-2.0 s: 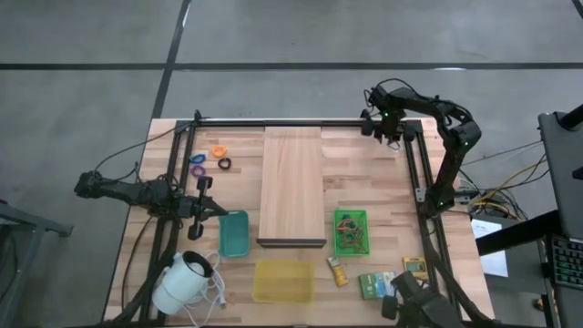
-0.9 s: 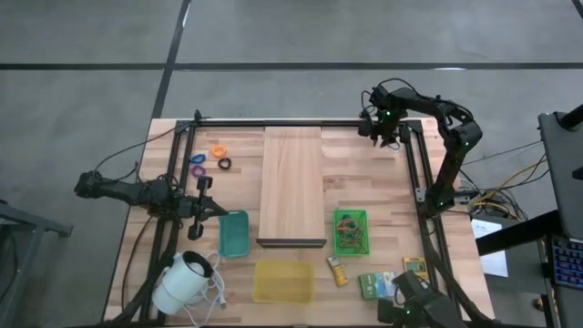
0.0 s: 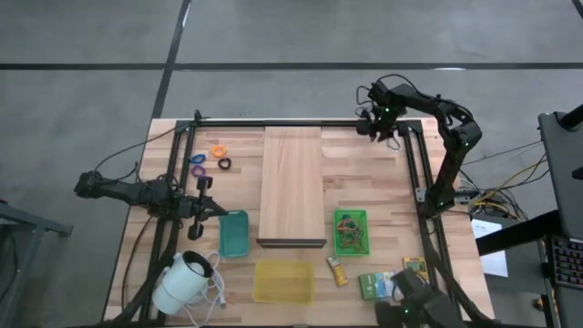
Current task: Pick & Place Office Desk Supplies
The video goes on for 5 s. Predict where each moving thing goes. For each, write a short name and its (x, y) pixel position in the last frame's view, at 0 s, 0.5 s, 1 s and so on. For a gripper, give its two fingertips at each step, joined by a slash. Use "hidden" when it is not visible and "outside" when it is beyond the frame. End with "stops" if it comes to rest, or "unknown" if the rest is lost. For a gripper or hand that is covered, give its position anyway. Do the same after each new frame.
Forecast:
robot's right gripper: (370, 142)/(375, 142) (380, 130)/(386, 130) (382, 136)/(387, 136) (376, 142)/(381, 142) (380, 144)/(385, 143) (390, 143)/(395, 142) (387, 145)/(392, 143) (386, 145)/(390, 143) (389, 146)/(394, 143) (388, 148)/(391, 147) (388, 149)/(390, 148)

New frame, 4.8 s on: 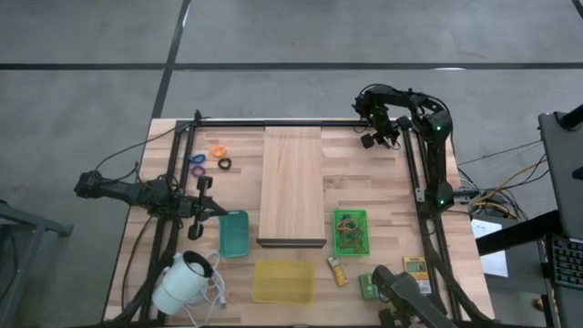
thin gray rubber band: (394, 143) (394, 145) (389, 137) (386, 133) hidden hidden hidden hidden hidden hidden hidden
robot's right gripper: (387, 149)/(391, 148) (387, 150)/(387, 150) (387, 146)/(387, 146) (377, 126)/(377, 126) (368, 138)/(368, 138) (356, 181)/(356, 181) (355, 218)/(355, 218) (355, 233)/(355, 233) (353, 235)/(353, 235) (350, 238)/(350, 233) (354, 247)/(354, 240)

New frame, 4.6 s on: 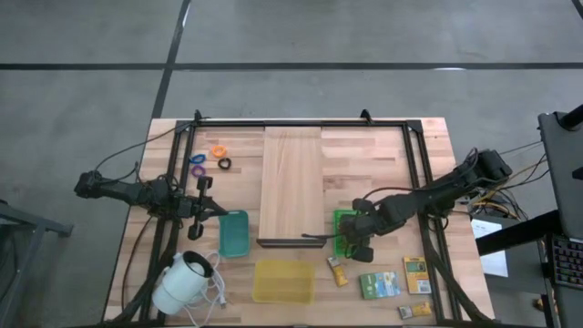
robot's right gripper: (349, 239)/(350, 233) (356, 250)/(355, 243) (353, 238)/(353, 231) (342, 227)/(343, 219) (336, 218)/(335, 210) (345, 181)/(345, 174) (364, 179)/(364, 173) (364, 179)/(364, 174) (360, 180)/(360, 176) (352, 191)/(352, 186) (345, 221)/(343, 217)

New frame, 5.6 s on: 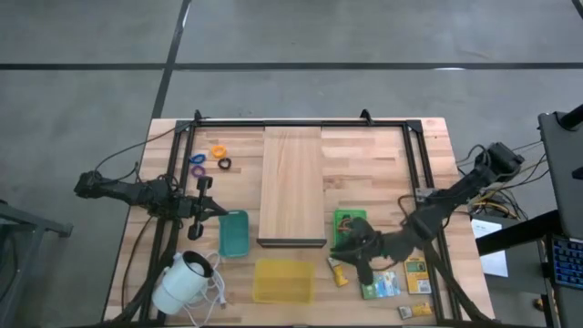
small narrow yellow packet: (338, 272) (338, 272) (338, 272) (338, 272) (338, 272) (338, 272) (338, 272) (331, 280) (320, 290) (304, 270) (295, 280)
robot's right gripper: (331, 256)/(331, 251) (337, 259)/(340, 255) (336, 272)/(342, 268) (335, 275)/(345, 268) (334, 279)/(344, 274) (334, 279)/(343, 274) (335, 280)/(341, 276) (334, 284)/(339, 281) (324, 301)/(326, 293) (306, 277)/(307, 269) (299, 287)/(299, 278)

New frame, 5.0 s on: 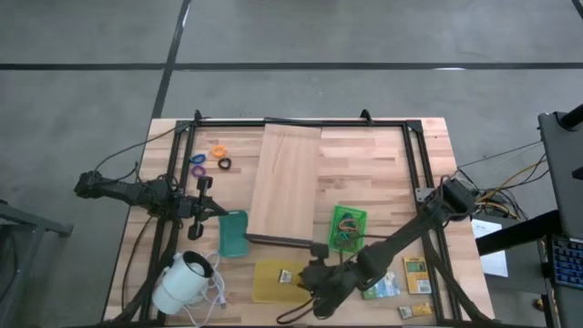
robot's right gripper: (299, 285)/(298, 277) (301, 292)/(301, 284) (299, 291)/(300, 281) (297, 290)/(300, 276) (325, 292)/(330, 279) (358, 292)/(368, 284) (384, 290)/(396, 284) (390, 287)/(402, 282) (387, 286)/(398, 281) (386, 287)/(396, 283) (388, 286)/(393, 284)

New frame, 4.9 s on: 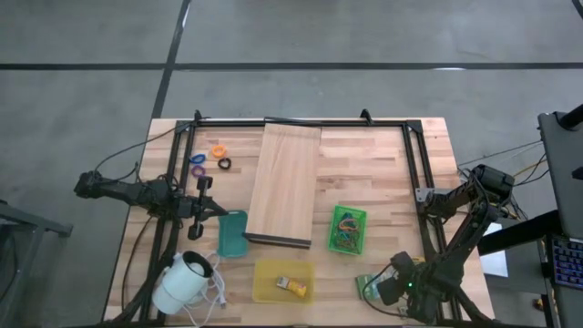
green and blue packet: (375, 285) (372, 286) (370, 286) (365, 286) (362, 285) (360, 284) (354, 288) (352, 287) (343, 290) (336, 286) (322, 291)
robot's right gripper: (388, 286)/(393, 284) (390, 286)/(391, 285) (386, 284)/(386, 284) (381, 285)/(381, 285) (372, 281)/(373, 281) (367, 284)/(367, 284) (360, 287)/(360, 287) (354, 288)/(354, 288) (348, 293)/(348, 293) (338, 290)/(338, 290) (325, 278)/(325, 278)

